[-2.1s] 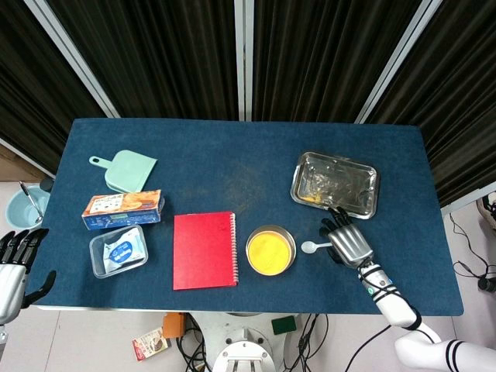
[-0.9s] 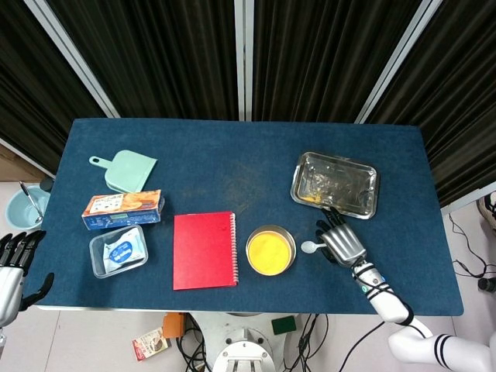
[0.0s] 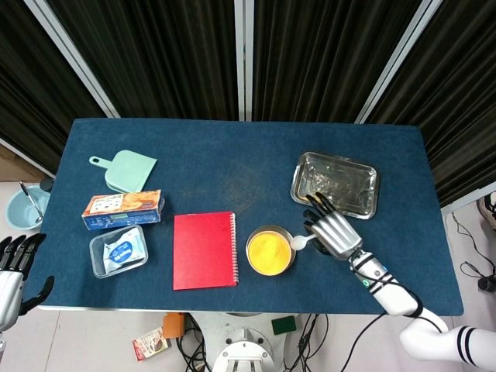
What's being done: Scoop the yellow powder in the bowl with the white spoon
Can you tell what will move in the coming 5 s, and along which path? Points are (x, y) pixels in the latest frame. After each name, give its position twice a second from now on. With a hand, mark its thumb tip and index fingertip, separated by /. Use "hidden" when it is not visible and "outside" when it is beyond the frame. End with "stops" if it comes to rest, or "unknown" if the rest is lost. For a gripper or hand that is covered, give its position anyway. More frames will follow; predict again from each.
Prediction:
white plastic spoon: (310, 238) (277, 244) (268, 249) (270, 249) (271, 249) (273, 245) (278, 235) (279, 230) (273, 234) (279, 234) (284, 230)
left robot hand: (52, 277)/(45, 235) (48, 279)/(40, 238) (47, 281)/(39, 239) (47, 281)/(39, 239) (47, 281)/(39, 239) (48, 281)/(39, 240) (49, 282)/(40, 241) (49, 284)/(40, 243) (48, 285)/(38, 245) (49, 285)/(40, 244) (52, 284)/(43, 244)
right robot hand: (313, 240)/(305, 227) (278, 244)/(267, 231) (270, 249)/(258, 232) (271, 249)/(260, 232) (272, 249)/(260, 232) (274, 245)/(261, 230) (279, 237)/(266, 225) (282, 233)/(269, 225) (278, 238)/(265, 233) (280, 236)/(267, 229) (285, 233)/(271, 226)

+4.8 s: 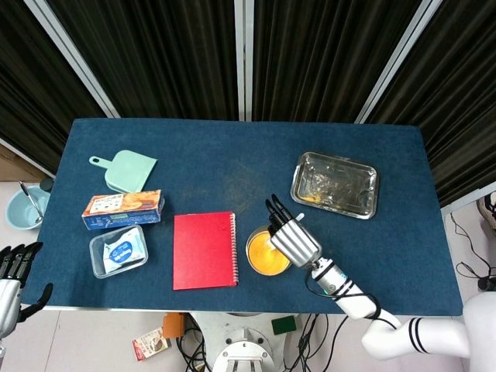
white plastic spoon: (285, 232) (282, 229) (274, 229) (269, 239) (274, 240) (282, 236) (283, 232) (270, 231) (263, 236) (267, 239) (265, 242)
left robot hand: (51, 284)/(42, 243) (53, 284)/(44, 244) (51, 288)/(43, 246) (51, 288)/(42, 246) (53, 287)/(44, 246) (56, 286)/(48, 244) (58, 286)/(51, 244) (56, 287)/(47, 246) (55, 288)/(46, 247) (59, 287)/(50, 247) (61, 286)/(54, 245)
right robot hand: (285, 234)/(271, 228) (284, 231)/(270, 224) (280, 229)/(268, 227) (274, 241)/(263, 239) (276, 242)/(265, 239) (284, 238)/(271, 232) (285, 234)/(272, 229) (274, 232)/(263, 230) (268, 237)/(257, 236) (271, 240)/(262, 238) (277, 240)/(271, 235)

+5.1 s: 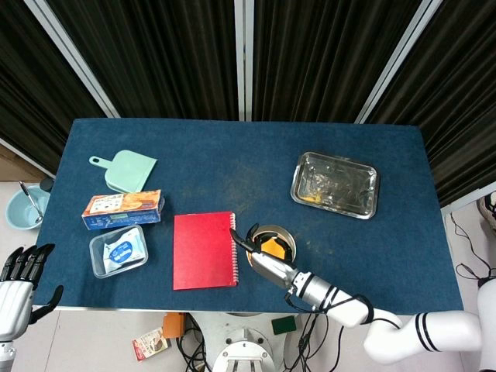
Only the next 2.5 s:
white plastic spoon: (264, 243) (268, 239) (313, 195) (332, 178) (321, 188) (322, 191)
right robot hand: (277, 239)/(273, 234) (281, 237)/(276, 231) (319, 196)/(312, 184) (335, 182)/(333, 165) (330, 192)/(328, 172) (340, 199)/(344, 161)

